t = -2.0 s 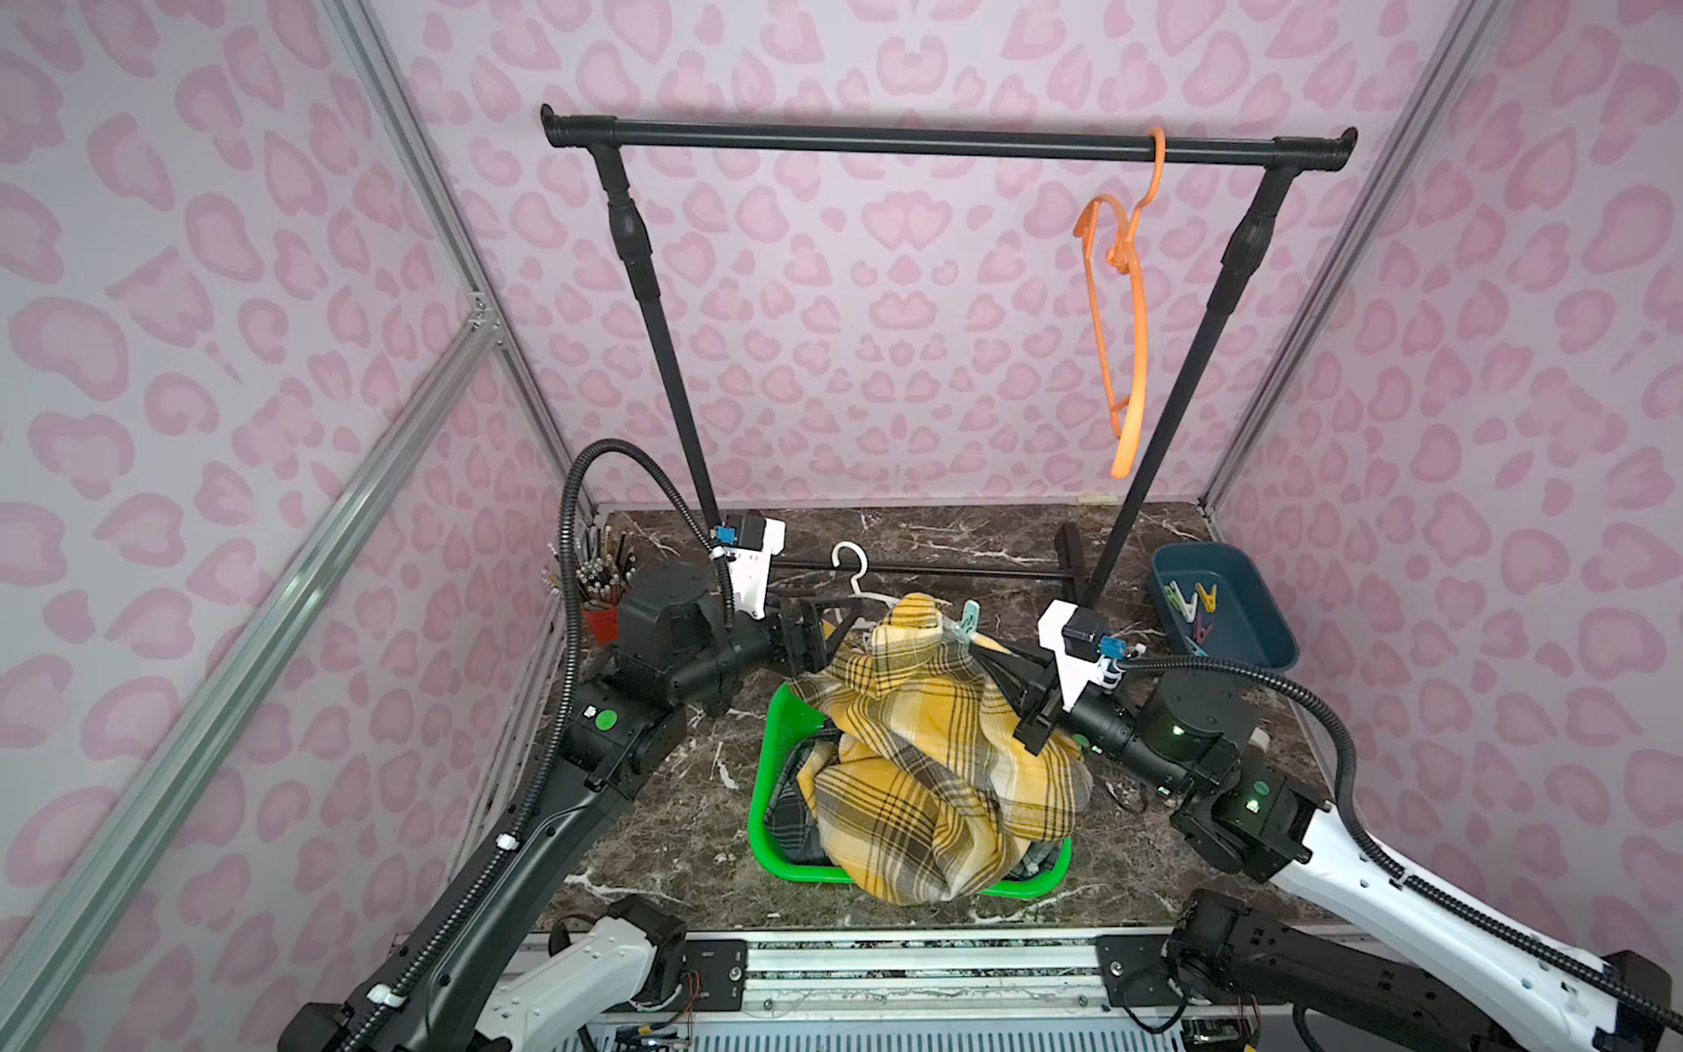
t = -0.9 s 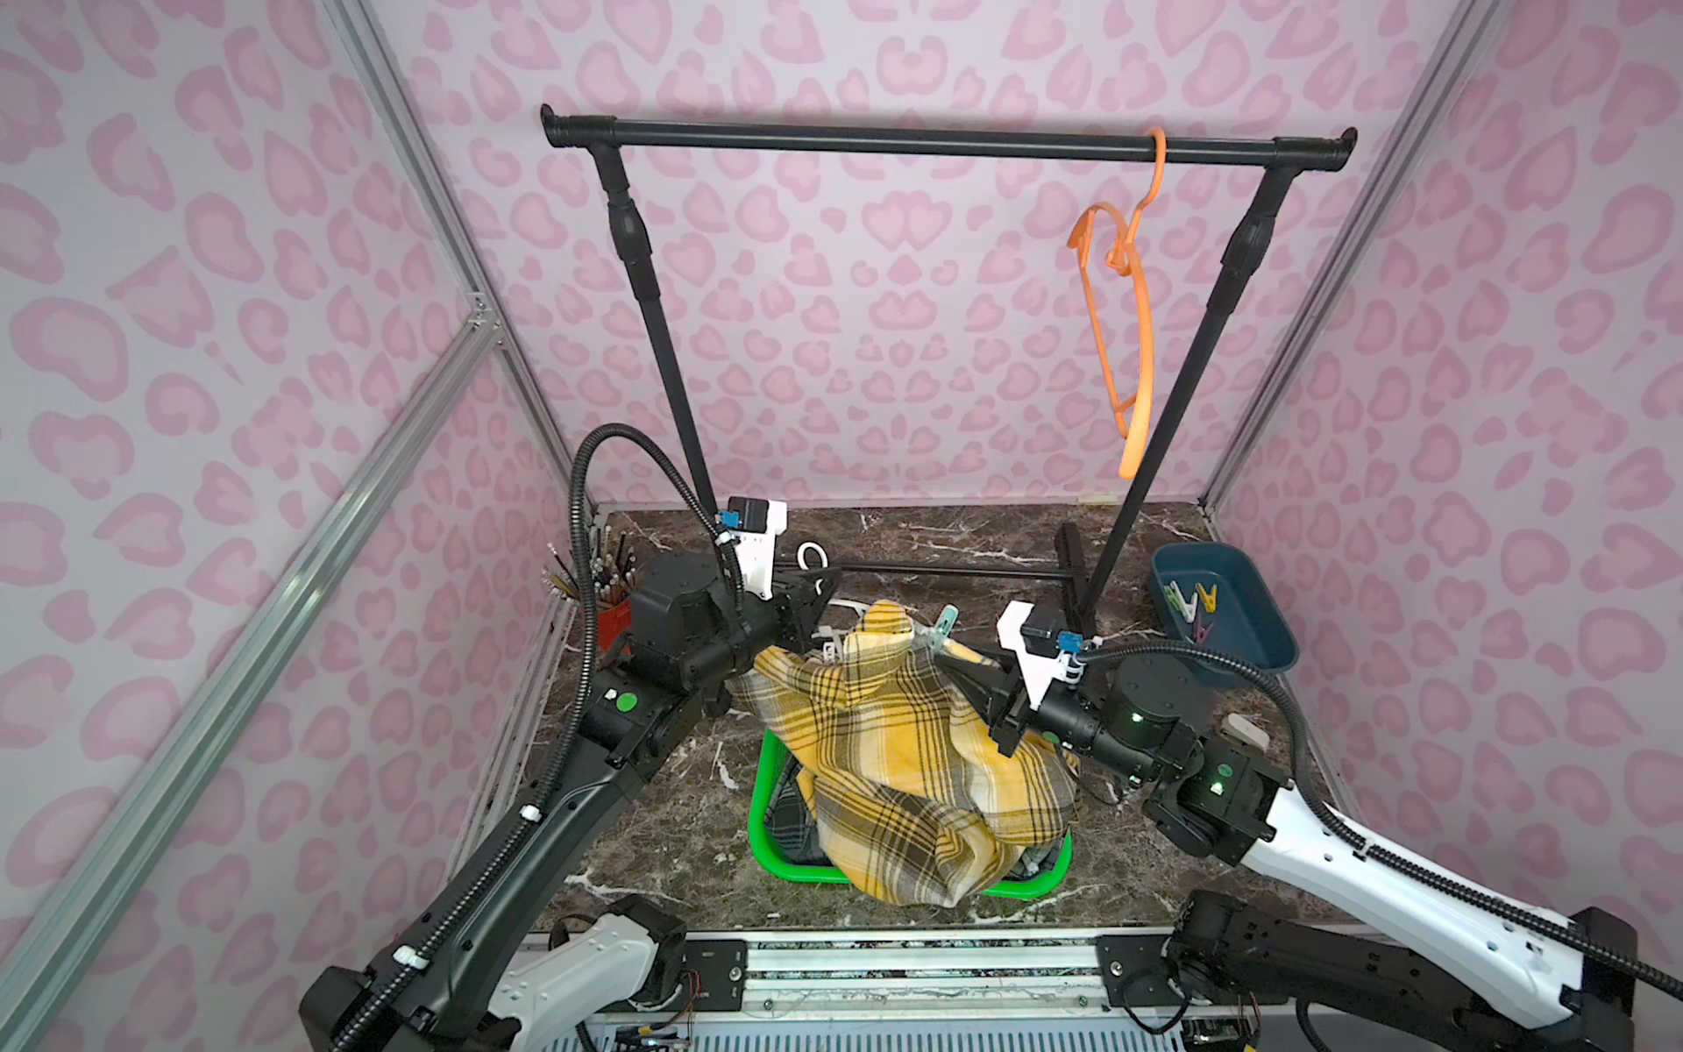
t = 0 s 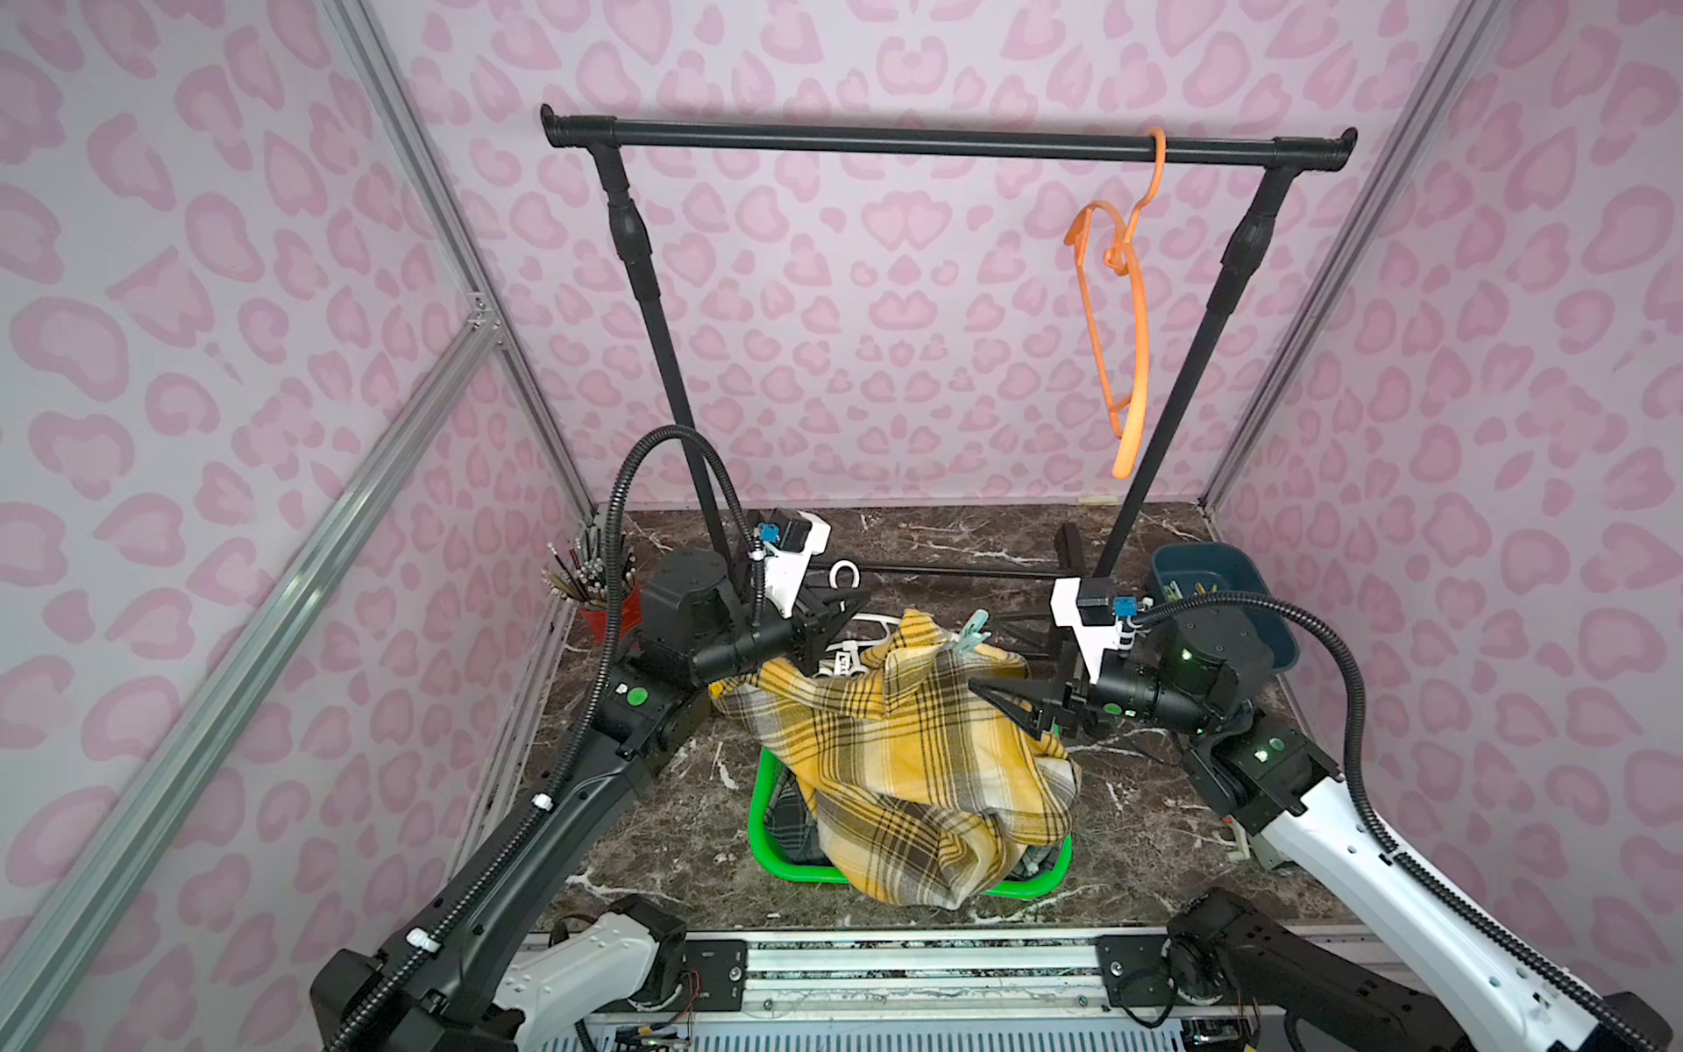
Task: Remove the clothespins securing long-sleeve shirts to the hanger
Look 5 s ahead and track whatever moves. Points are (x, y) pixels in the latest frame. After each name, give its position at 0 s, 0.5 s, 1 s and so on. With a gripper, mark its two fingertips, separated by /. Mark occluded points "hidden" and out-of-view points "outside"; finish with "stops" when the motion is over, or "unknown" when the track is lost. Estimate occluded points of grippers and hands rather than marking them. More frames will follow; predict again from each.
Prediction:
yellow plaid shirt: (910, 757) (913, 757) (913, 757) (911, 757) (910, 757) (910, 757) (913, 757) (913, 758) (916, 760) (932, 757) (948, 754)
white plastic hanger: (852, 650) (855, 650) (855, 650) (851, 651) (853, 650) (855, 650) (857, 650) (858, 653) (868, 654) (908, 648) (949, 642)
mint green clothespin: (970, 634) (970, 642) (966, 640) (1054, 609) (1174, 607) (1233, 629) (1233, 629) hidden hidden hidden hidden
yellow clothespin: (718, 689) (720, 686) (720, 686) (717, 690) (719, 690) (721, 689) (723, 686) (723, 683) (730, 672) (766, 639) (802, 606)
robot's left gripper: (863, 590)/(868, 593) (868, 592)/(872, 596) (868, 592)/(872, 596) (863, 597)/(868, 601) (865, 592)/(870, 596) (869, 595)/(873, 599) (870, 592)/(874, 596) (870, 601)/(874, 605) (879, 600)/(883, 605) (837, 555)/(867, 588) (792, 515)/(804, 562)
robot's right gripper: (971, 680)/(988, 623) (967, 661)/(973, 628) (967, 635)/(967, 633) (1051, 566)/(1055, 562) (1232, 597)/(1236, 599) (1227, 586)/(1252, 600) (1144, 546)/(1207, 559) (1014, 637)/(1040, 592) (895, 670)/(914, 621) (913, 653)/(915, 649) (1019, 635)/(1021, 632)

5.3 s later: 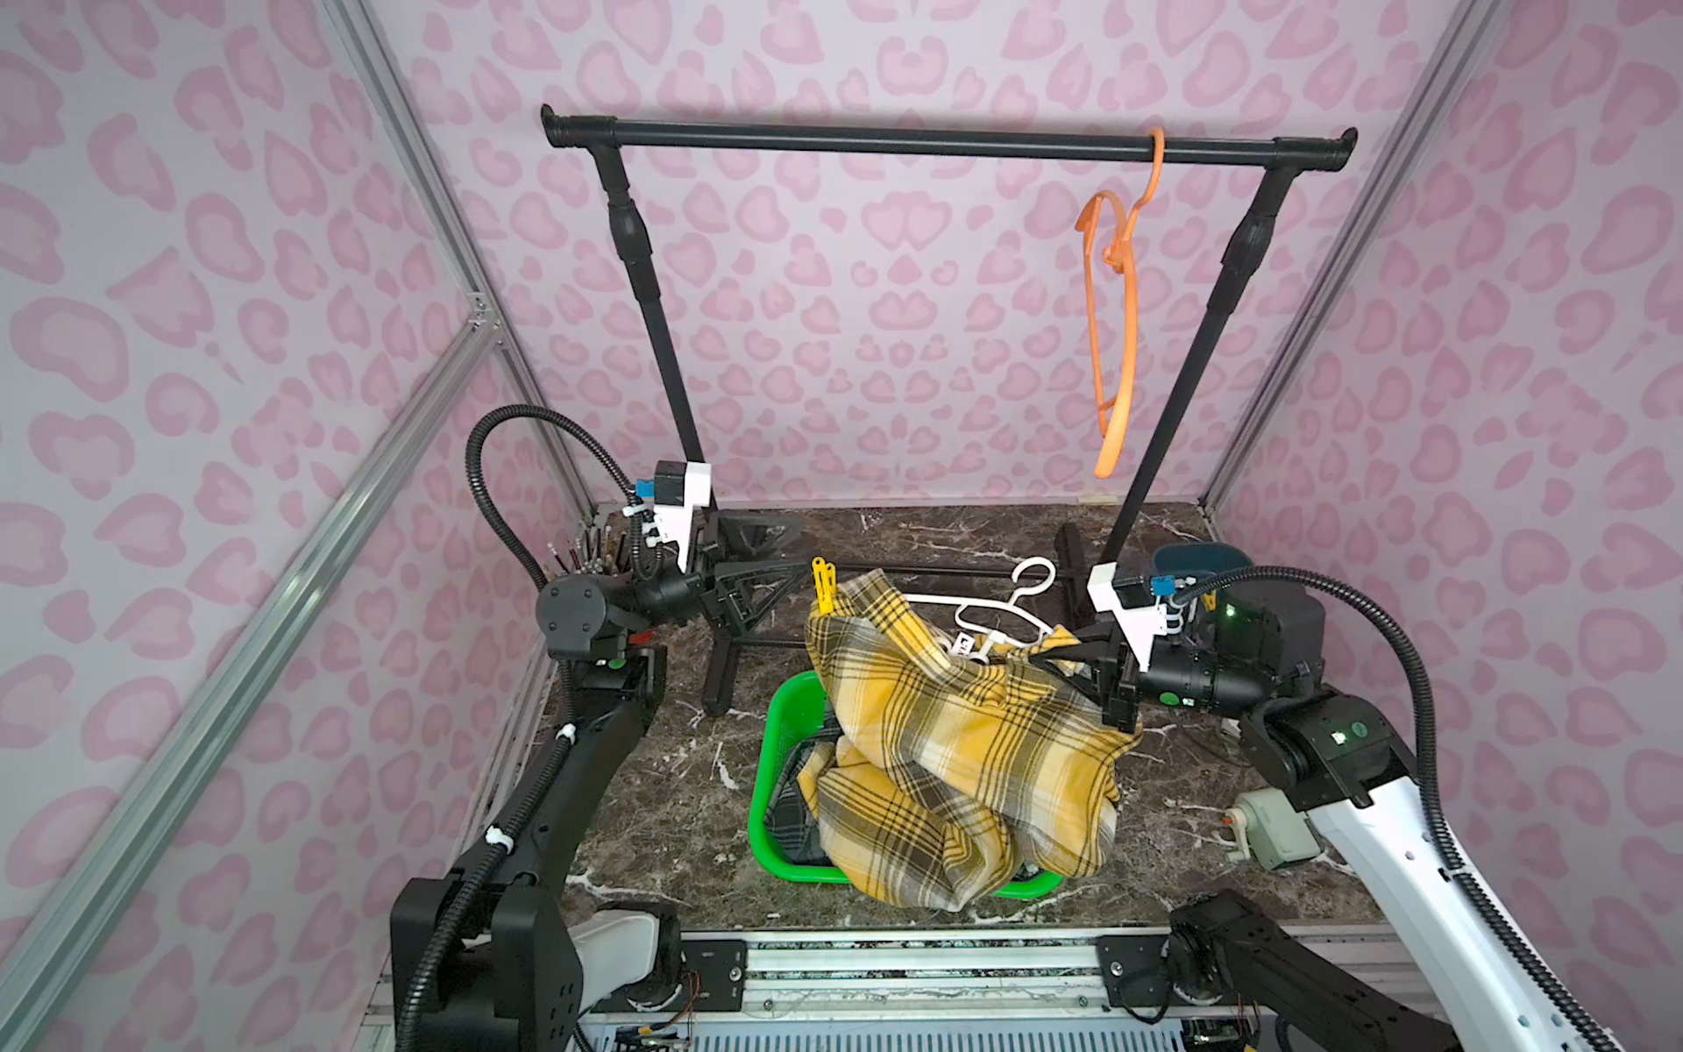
yellow plaid shirt: (957, 752) (962, 746) (967, 740) (955, 743) (950, 742) (949, 742) (945, 751) (934, 786) (932, 801) stops
white plastic hanger: (973, 639) (981, 632) (990, 625) (962, 628) (950, 624) (951, 618) (946, 628) (921, 685) (907, 714) stops
yellow clothespin: (823, 586) (830, 573) (837, 560) (805, 581) (795, 586) (796, 597) (792, 590) (784, 567) stops
robot's left gripper: (801, 524)/(807, 568) (795, 553)/(807, 592) (806, 551)/(803, 592) (810, 546)/(800, 590) (815, 558)/(806, 590) (812, 570)/(810, 576) (807, 563)/(806, 567) (795, 536)/(794, 541) stops
robot's right gripper: (1029, 653)/(1030, 649) (1040, 669)/(1041, 664) (1047, 646)/(1048, 641) (1015, 643)/(1016, 638) (1012, 631)/(1014, 626) (1011, 621)/(1012, 617) (1008, 614)/(1010, 611) (971, 686)/(972, 683) (943, 702)/(988, 651) (868, 650)/(916, 592) (776, 598)/(821, 545)

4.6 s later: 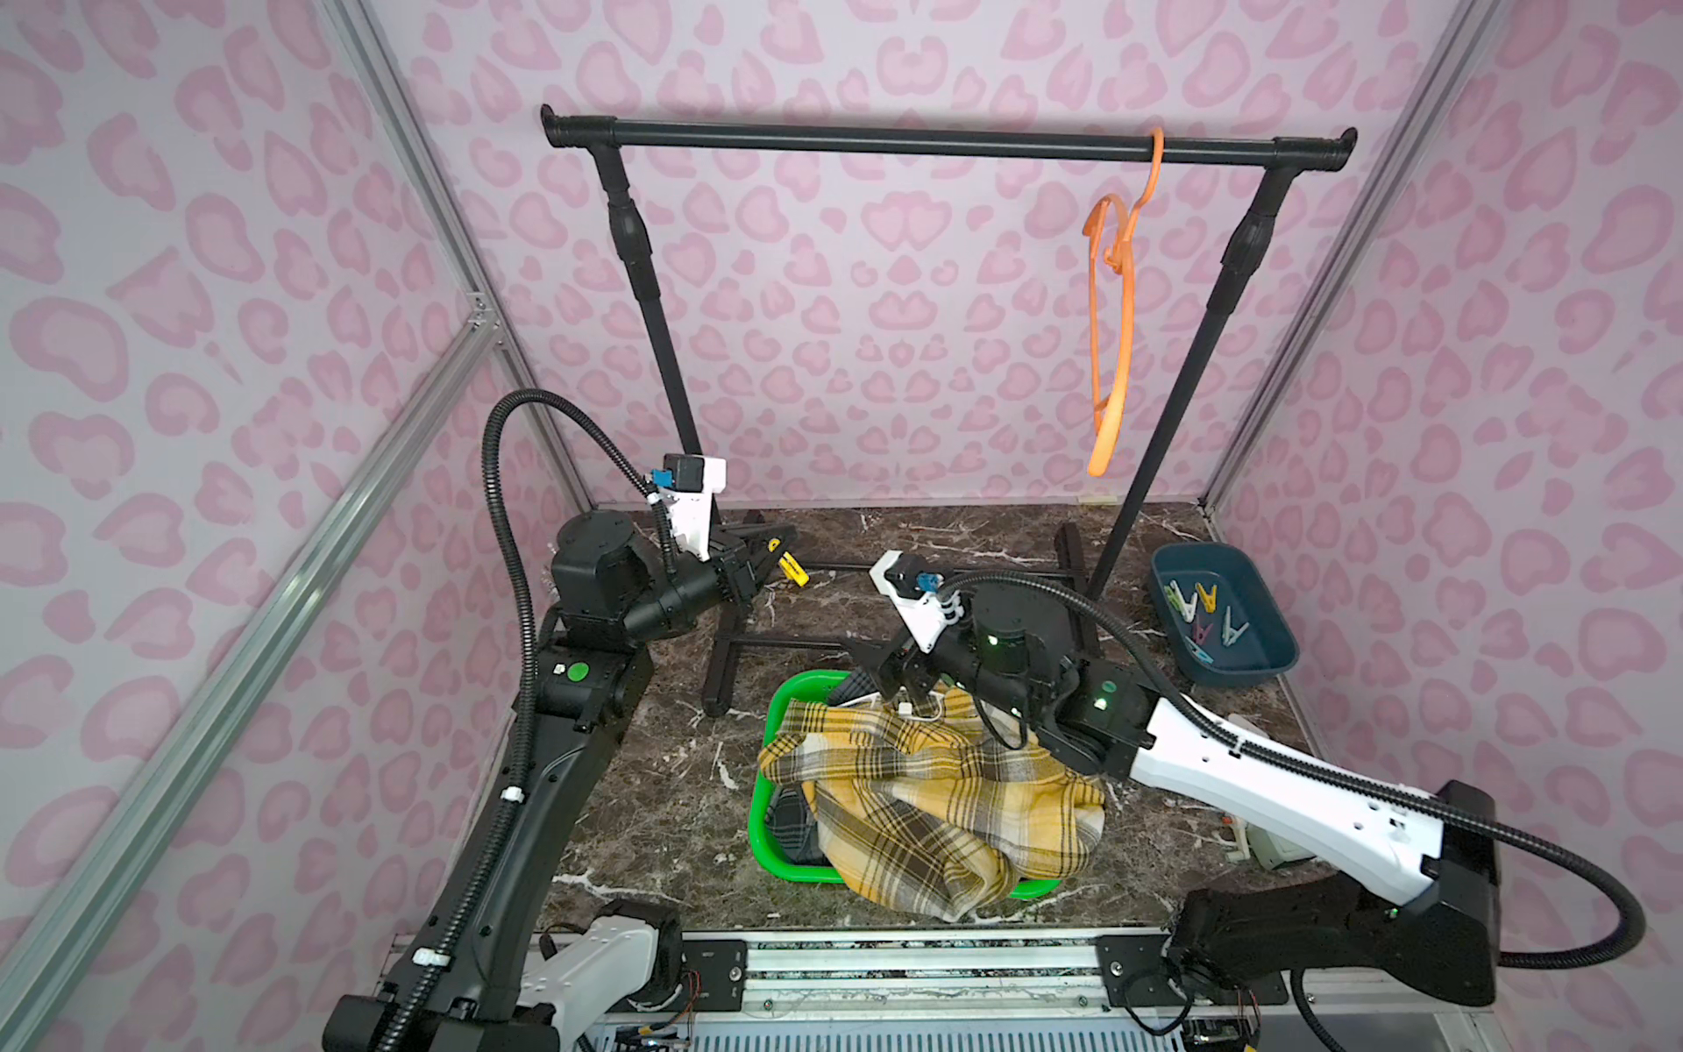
yellow clothespin: (789, 565) (789, 567) (787, 567) (826, 572) (1056, 574) (1201, 595) (1198, 609) hidden (1191, 608) stops
robot's left gripper: (790, 530)/(794, 531) (791, 534)/(795, 535) (793, 537)/(797, 538) (776, 527)/(803, 536) (711, 514)/(773, 525) (707, 514)/(770, 525) (702, 529)/(766, 543) (702, 538)/(766, 548) stops
robot's right gripper: (842, 635)/(890, 580) (769, 598)/(812, 546) (763, 567)/(780, 547) (782, 563)/(786, 558) (1017, 582)/(1023, 580) (1207, 576)/(1213, 579) (1220, 576)/(1231, 582) (1218, 529)/(1281, 562) (1041, 637)/(1084, 646) (935, 629)/(964, 629) (878, 657)/(894, 653)

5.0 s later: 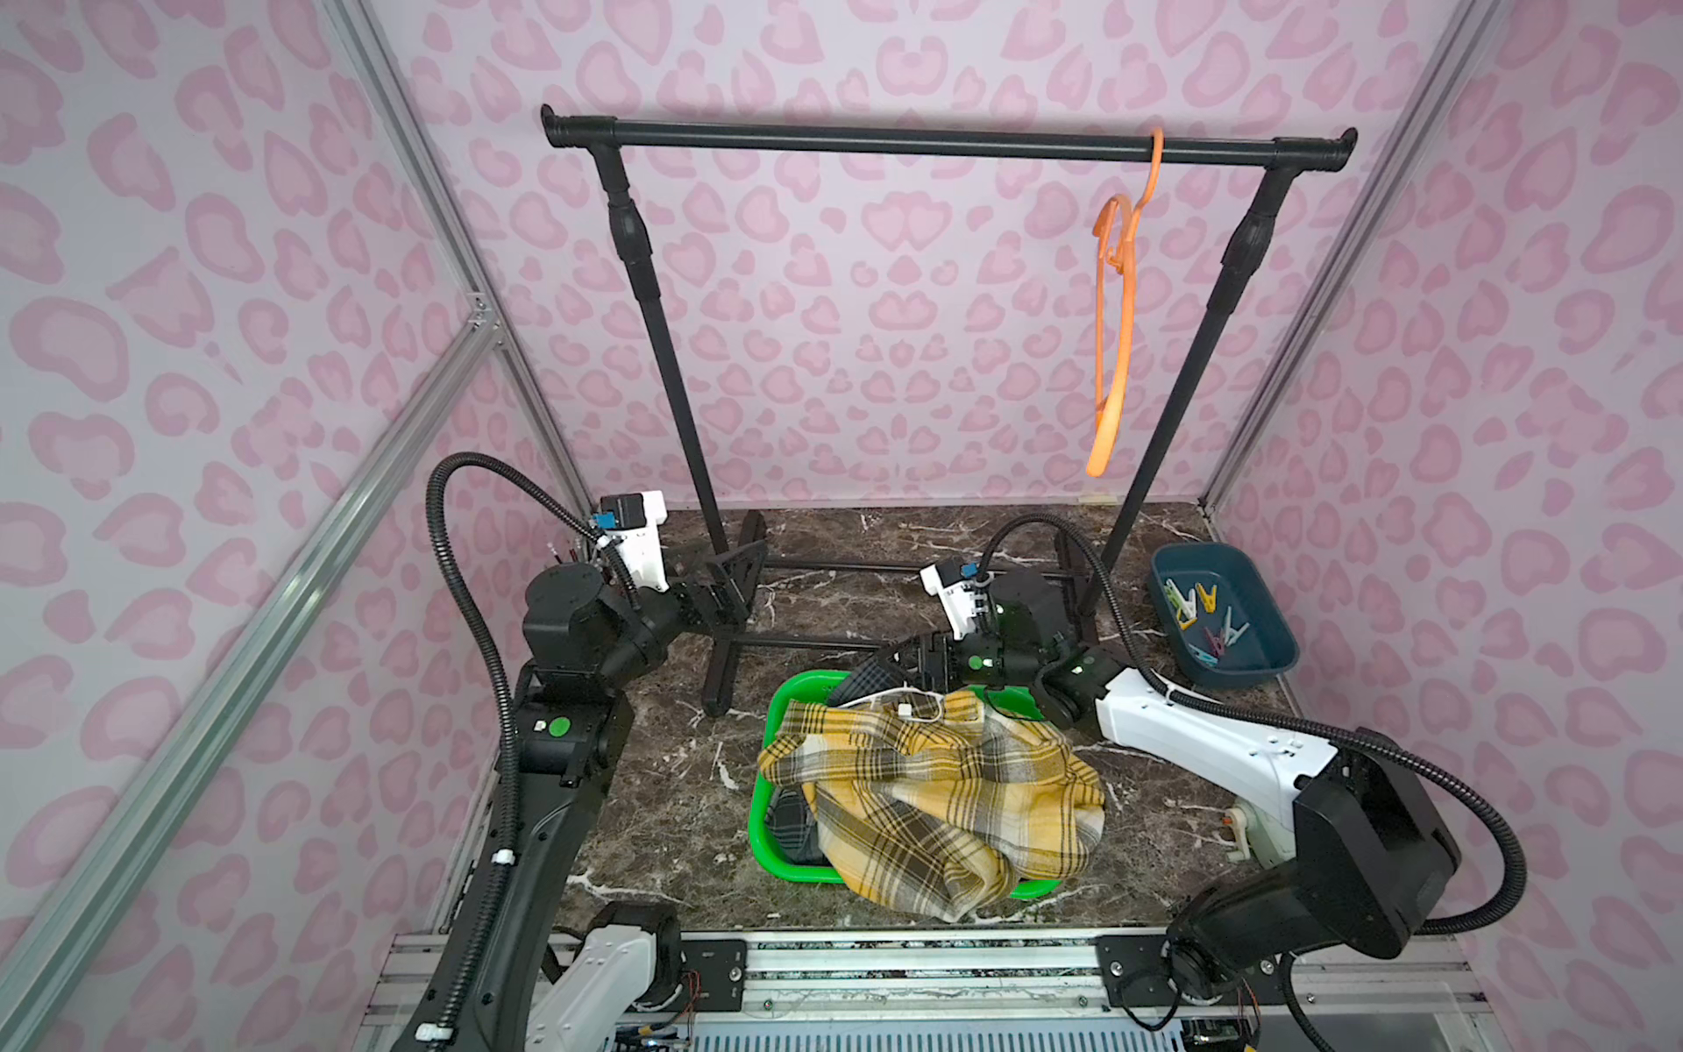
yellow plaid shirt: (934, 800) (944, 786) (957, 764) stops
white plastic hanger: (907, 713) (926, 689) (952, 652) (949, 665) (947, 671) (934, 673) (941, 673) (944, 684) (942, 663) (940, 635) (926, 631)
robot's left gripper: (705, 543)/(763, 546) (712, 543)/(768, 545) (758, 575)/(809, 573) (781, 610)/(840, 614) (796, 627)/(851, 631) (810, 631)/(855, 634) (829, 639)/(847, 640) (821, 633)/(824, 633) (822, 643)/(825, 643) (780, 599)/(819, 609) (804, 549)/(849, 602)
robot's right gripper: (878, 657)/(894, 653) (895, 622)/(896, 620) (917, 584)/(918, 582) (894, 629)/(896, 625) (893, 633)/(894, 630) (874, 648)/(875, 645) (882, 644)/(883, 641) (907, 663)/(909, 660) (936, 631)/(938, 628) (944, 591)/(946, 588) (918, 589)/(919, 585)

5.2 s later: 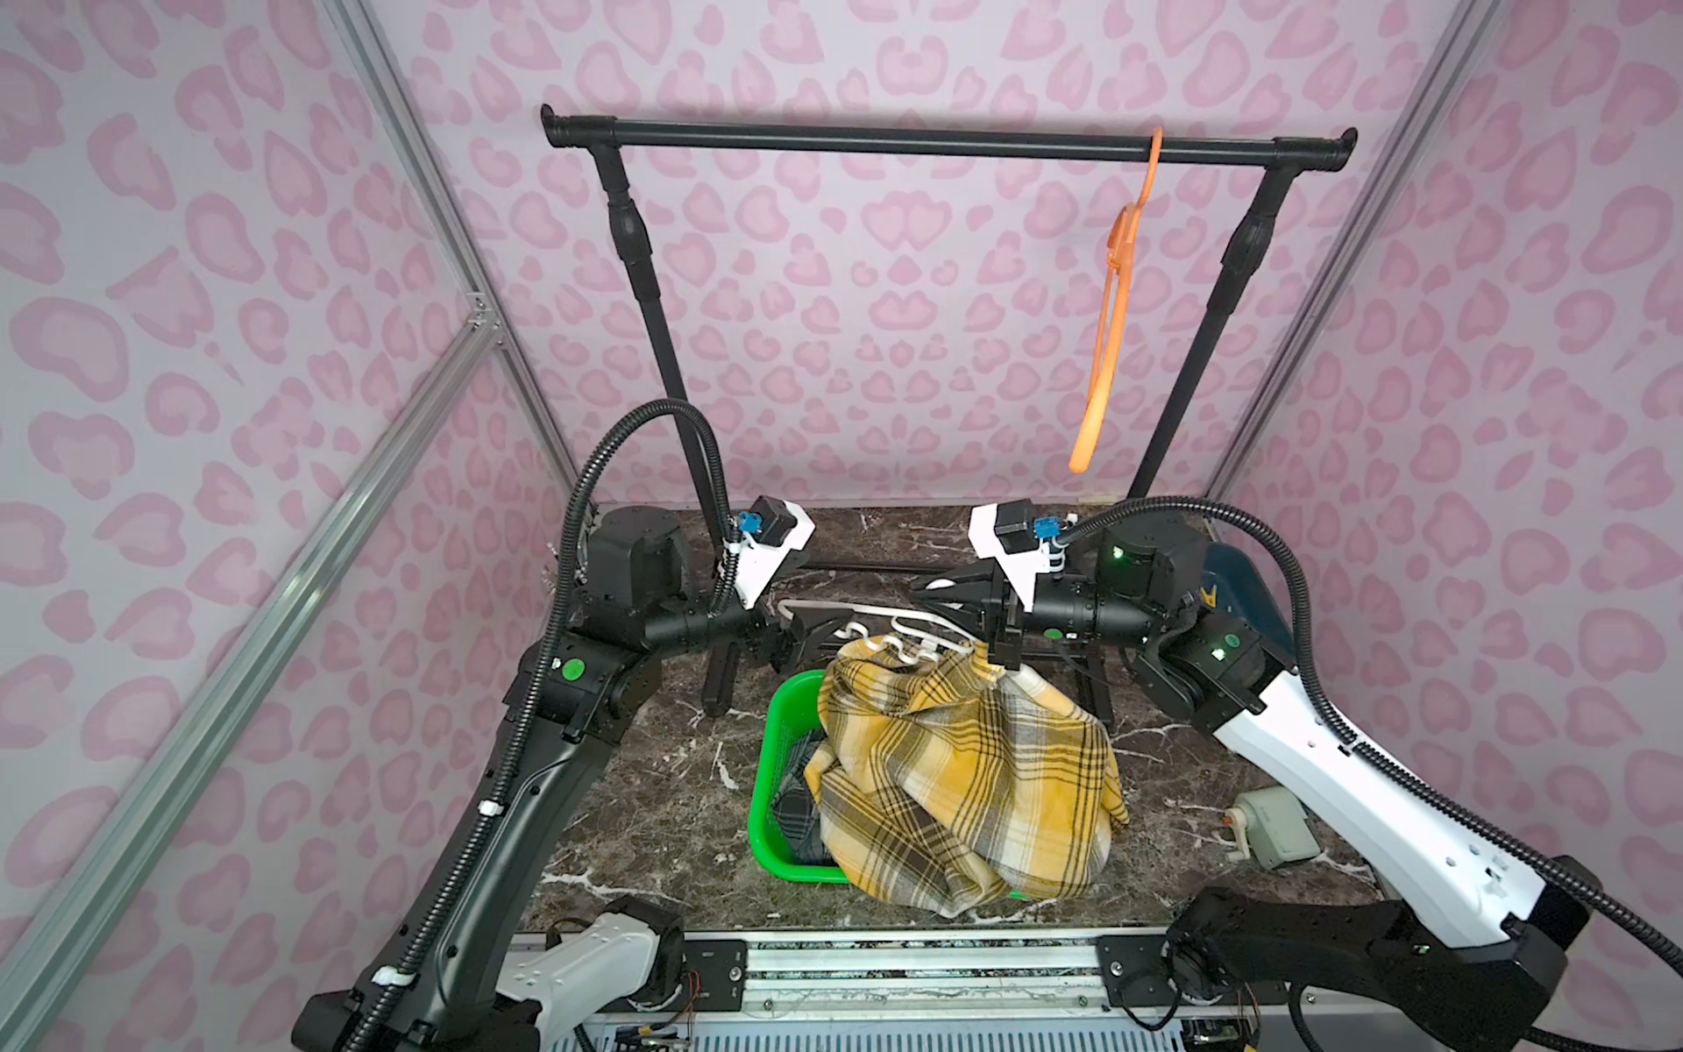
white plastic hanger: (918, 636) (918, 652) (899, 650) (891, 639) (884, 634) (877, 599) (831, 535) (813, 506) (830, 533) (860, 580) (889, 626)
robot's left gripper: (809, 556)/(850, 613) (858, 608)/(876, 663) (867, 647)/(869, 654) (859, 641)/(862, 648) (854, 639)/(856, 646) (839, 626)/(842, 632) (787, 546)/(792, 551) (769, 538)/(775, 542) (784, 542)/(789, 547) (812, 570)/(814, 574) (842, 628)/(844, 633)
robot's right gripper: (911, 595)/(912, 592) (906, 613)/(907, 610) (898, 602)/(899, 599) (942, 657)/(972, 595) (1045, 655)/(1102, 643) (1138, 643)/(1140, 643) (1001, 676)/(1001, 676) (900, 780)/(900, 780) (879, 759)/(909, 745) (1042, 664)/(1094, 640) (1041, 621)/(1079, 565)

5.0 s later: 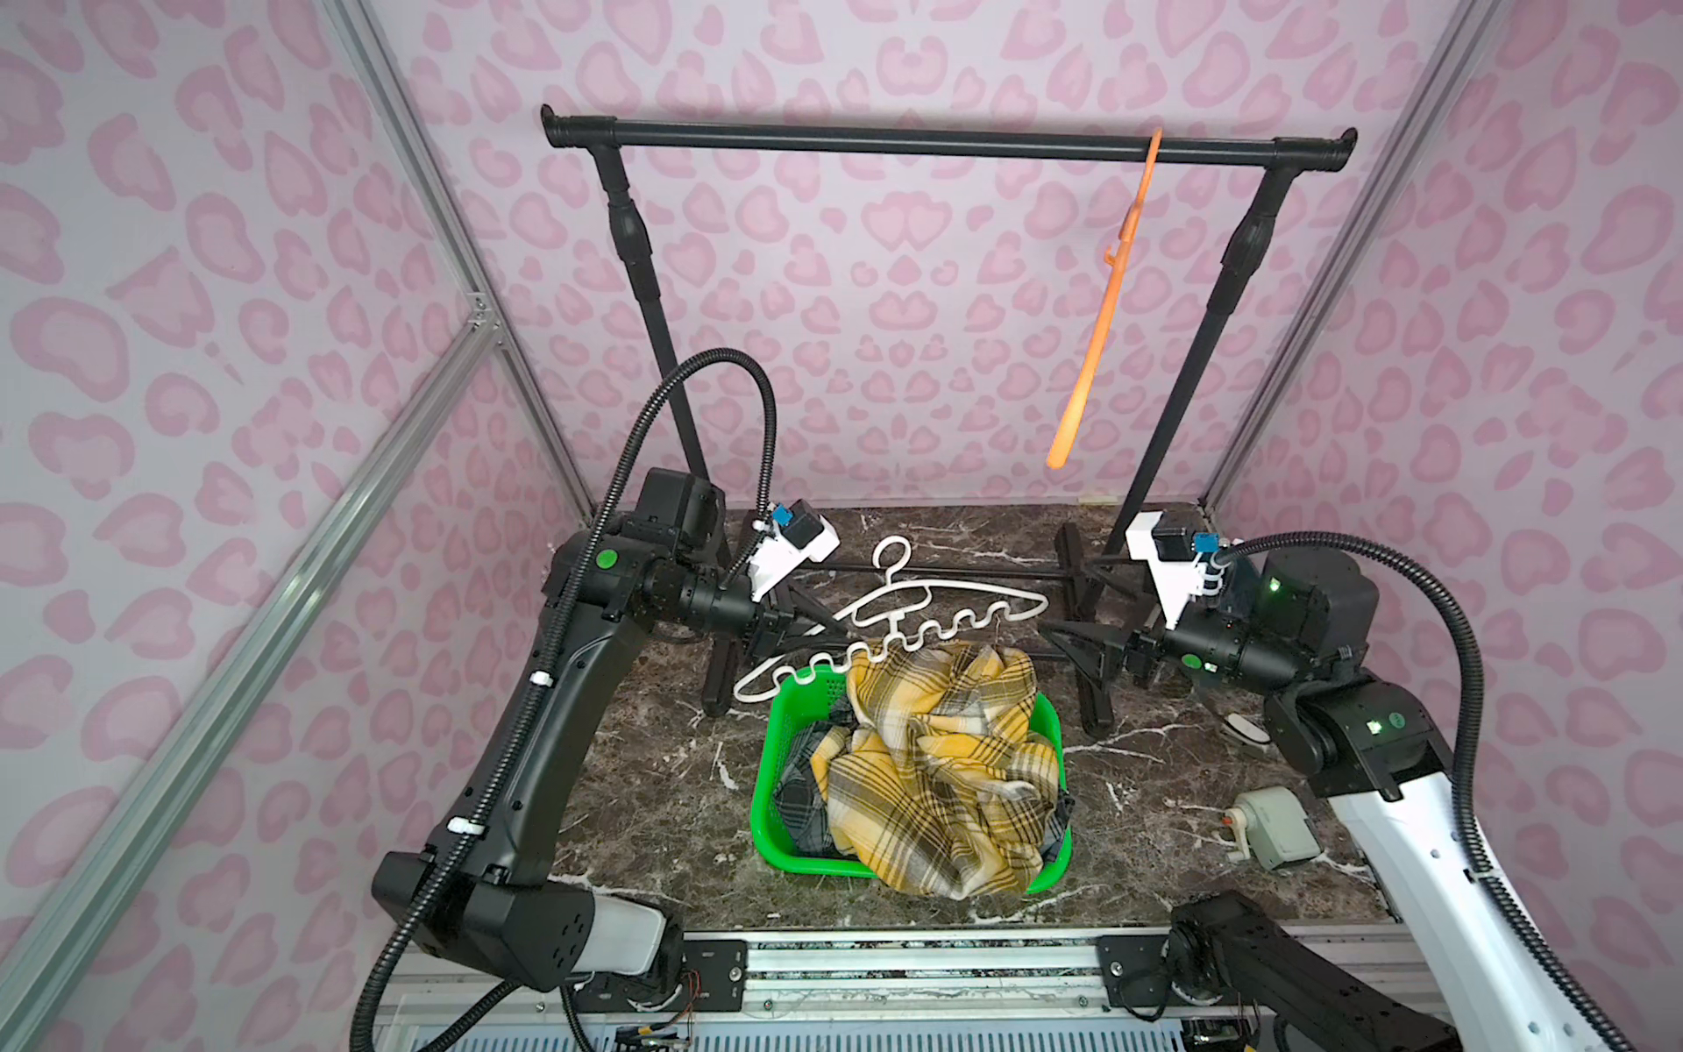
white plastic hanger: (889, 626) (893, 636) (897, 646) (881, 629) (835, 572) (823, 393) (837, 270) (807, 254) (801, 286) (820, 331) (841, 371)
robot's left gripper: (842, 628)/(844, 633) (848, 648)/(849, 654) (847, 654)/(847, 660) (833, 613)/(840, 639) (701, 509)/(777, 561) (573, 527)/(672, 530) (589, 531)/(683, 532) (606, 532)/(697, 535) (624, 529)/(710, 533) (679, 474)/(751, 490) (753, 439)/(775, 483)
robot's right gripper: (1041, 621)/(1079, 565) (1015, 634)/(1027, 572) (992, 642)/(992, 624) (1002, 633)/(1003, 631) (958, 614)/(960, 612) (900, 432)/(903, 431) (940, 345)/(943, 344) (957, 306)/(957, 306) (926, 351)/(926, 351) (976, 395)/(976, 395) (984, 447)/(984, 447)

